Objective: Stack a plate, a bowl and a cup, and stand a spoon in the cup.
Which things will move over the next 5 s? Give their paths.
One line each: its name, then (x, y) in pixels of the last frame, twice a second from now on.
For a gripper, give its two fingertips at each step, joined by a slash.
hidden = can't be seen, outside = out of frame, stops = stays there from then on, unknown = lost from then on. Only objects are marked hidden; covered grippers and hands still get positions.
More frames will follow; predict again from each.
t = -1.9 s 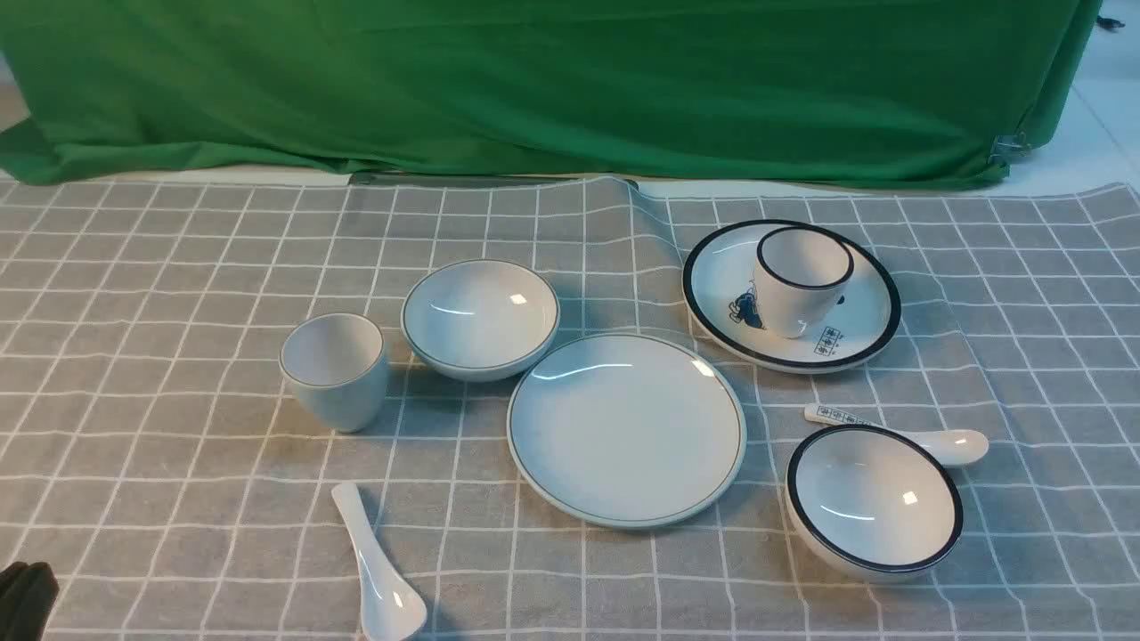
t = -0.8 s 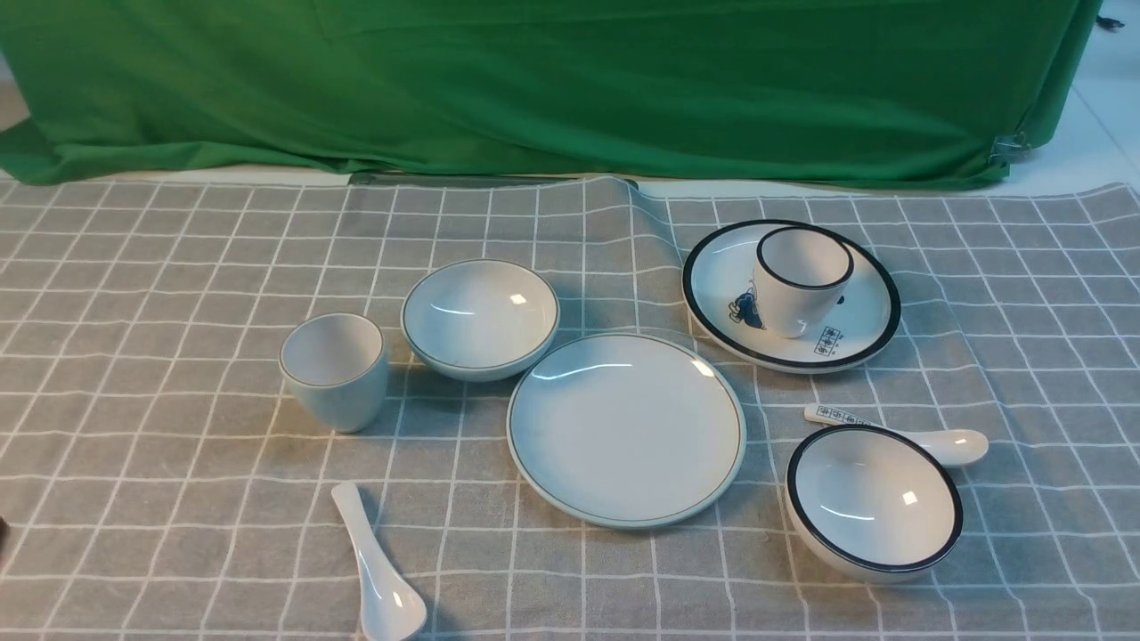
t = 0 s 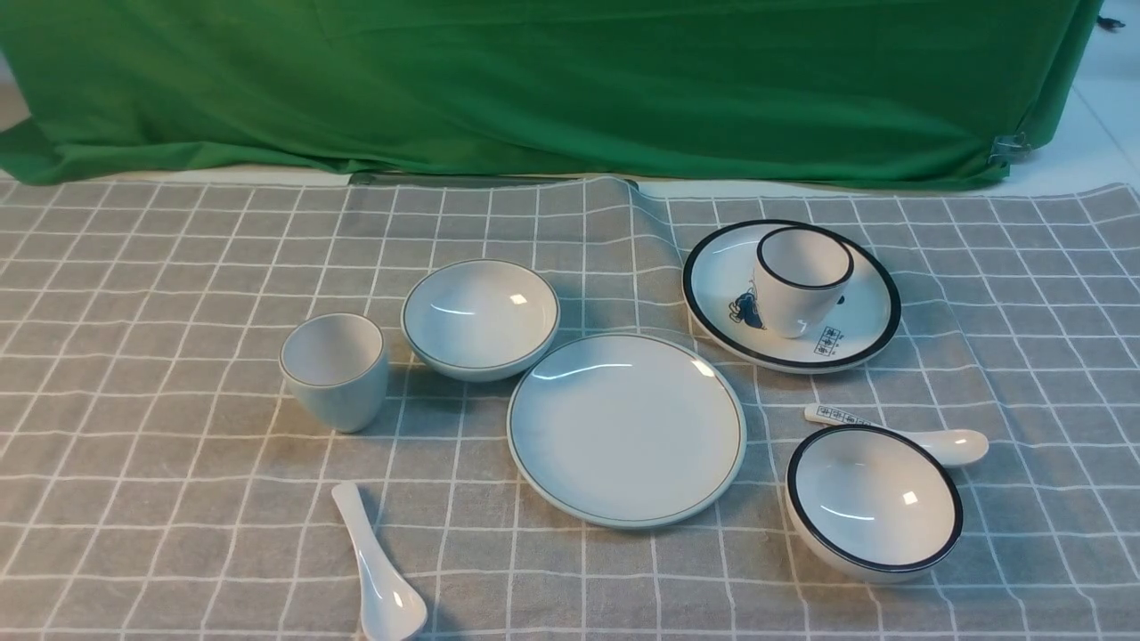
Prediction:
white bowl with thin rim: (479, 320) (479, 320) (479, 320) (479, 320) (479, 320) (496, 308) (512, 224) (618, 275) (656, 373) (650, 399) (646, 404)
robot's left gripper: outside (168, 159)/(171, 159) (383, 115)/(385, 115) (428, 209)/(439, 211) (412, 271)/(477, 281) (436, 302)/(449, 304) (451, 212)/(456, 212) (545, 243)/(550, 243) (591, 363)/(595, 363) (578, 373)/(590, 375) (539, 326)/(587, 334)
robot's right gripper: outside outside outside (1090, 635)/(1093, 634) (1085, 609)/(1088, 608) (1084, 605)/(1087, 604) (1084, 602)/(1087, 600) (1082, 578)/(1085, 577) (1081, 560)/(1084, 559) stops

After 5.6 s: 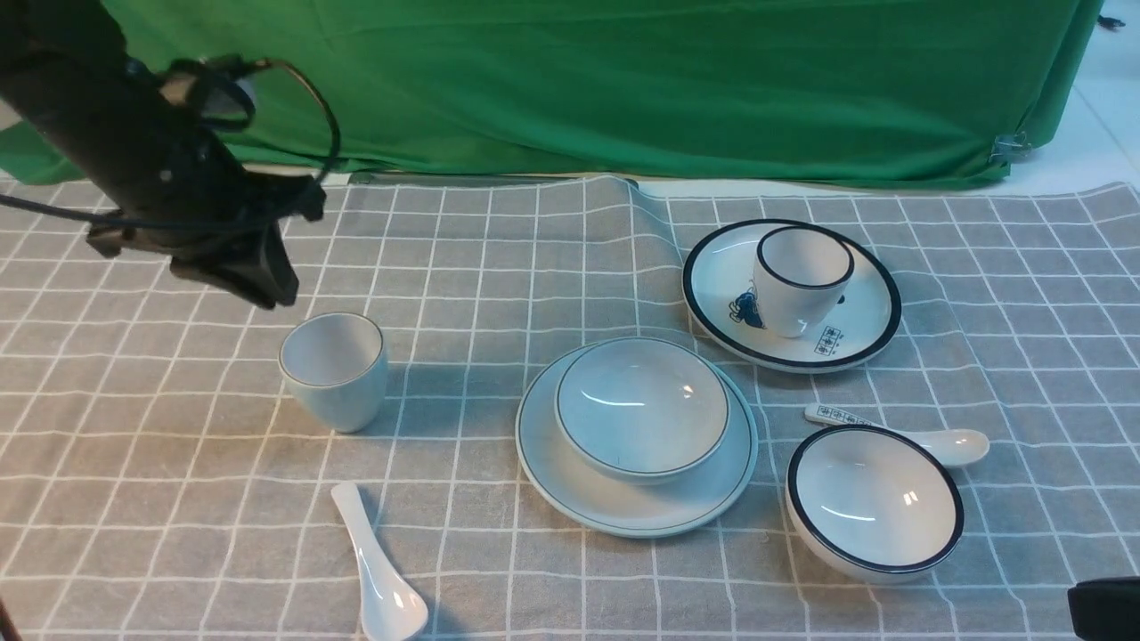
white cup with thin rim: (333, 370) (333, 370) (396, 369) (502, 366) (608, 364) (628, 375) (638, 386) stops
plain white ceramic spoon: (379, 570) (379, 570) (379, 570) (379, 570) (379, 570) (379, 570) (379, 570) (379, 570) (379, 570) (366, 574) (352, 578)
robot's left gripper: (275, 298)/(286, 296) (260, 346)/(328, 342) (310, 303)/(314, 303) (549, 270)/(554, 271) (590, 355)/(594, 356) (588, 375)/(592, 376) (579, 370)/(607, 378) (594, 244)/(633, 251) (287, 394)/(288, 394) (332, 478)/(387, 478) (331, 511)/(399, 506)

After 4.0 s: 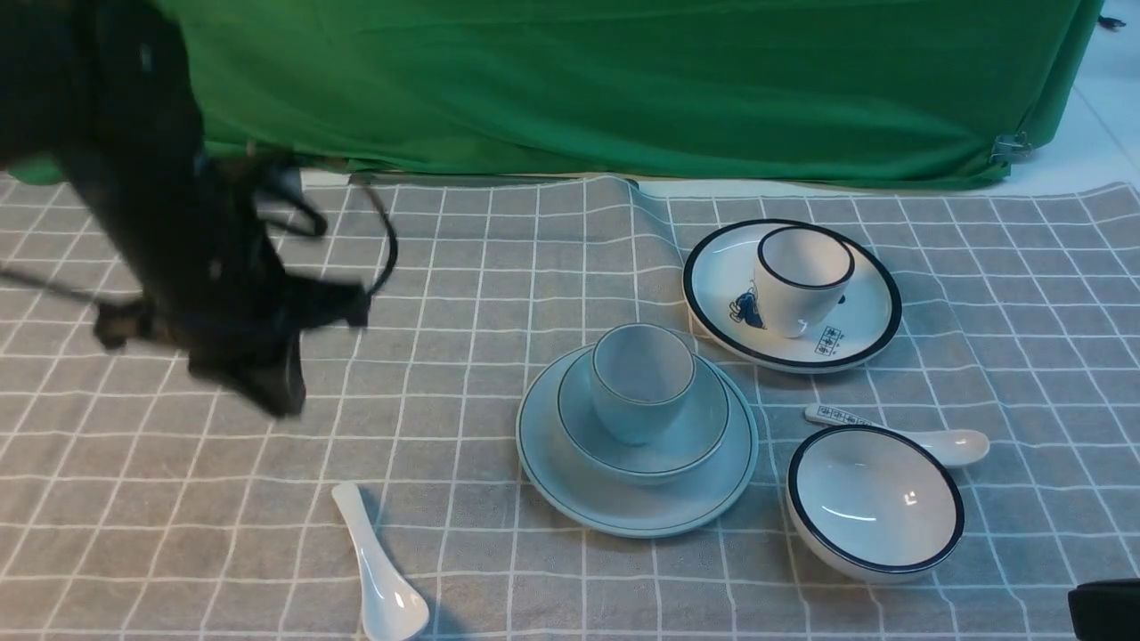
plain white ceramic spoon: (379, 570) (366, 574) (352, 578) (406, 492) (561, 270) (653, 232) (655, 282) (651, 319) (651, 333) stops
robot's left gripper: (287, 394)/(288, 394) (332, 478)/(387, 478) (331, 511)/(399, 506) (354, 466)/(372, 466) (568, 100)/(588, 102) (664, 144)/(682, 149) (676, 205)/(693, 212) (673, 251)/(689, 258) (663, 267)/(691, 279) (603, 232)/(657, 260) (402, 302)/(403, 302)
robot's right gripper: (1079, 564)/(1084, 561) (1080, 562)/(1085, 559) (1080, 560)/(1086, 557) (1079, 561)/(1087, 557) (1078, 561)/(1088, 556) (1078, 561)/(1088, 556) (1079, 557)/(1089, 552) (1079, 557)/(1090, 552) (1079, 557)/(1090, 552) (1079, 557)/(1090, 552) outside

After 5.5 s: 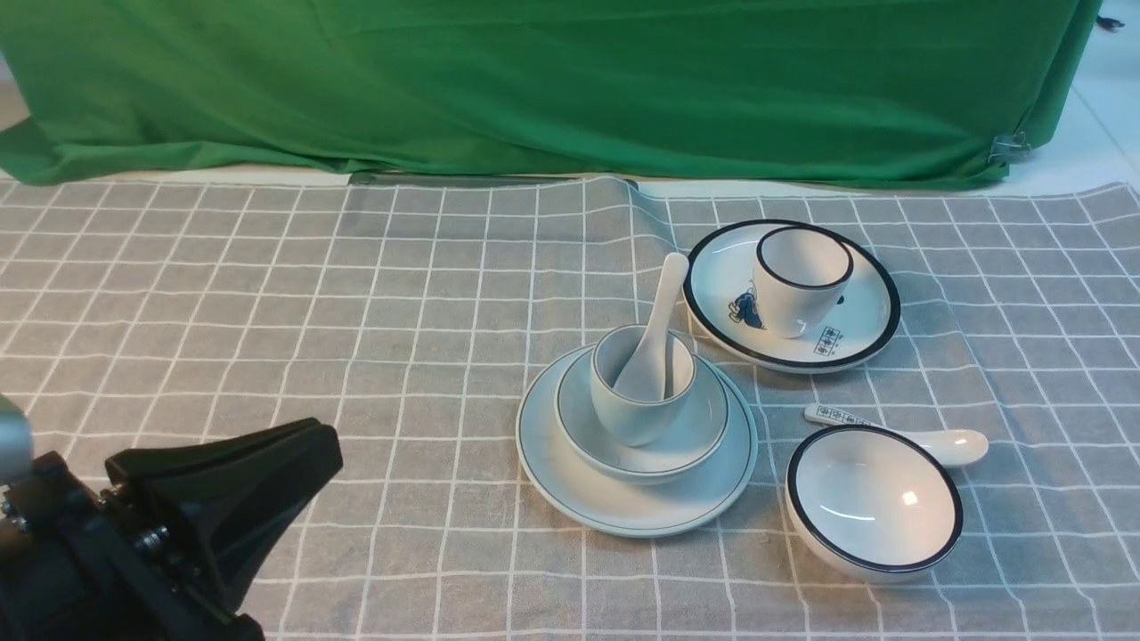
robot's left gripper: (320, 447)/(321, 448) (320, 443)/(321, 444) (287, 453)/(289, 454) (67, 581)/(69, 582) (49, 585)/(52, 585) stops

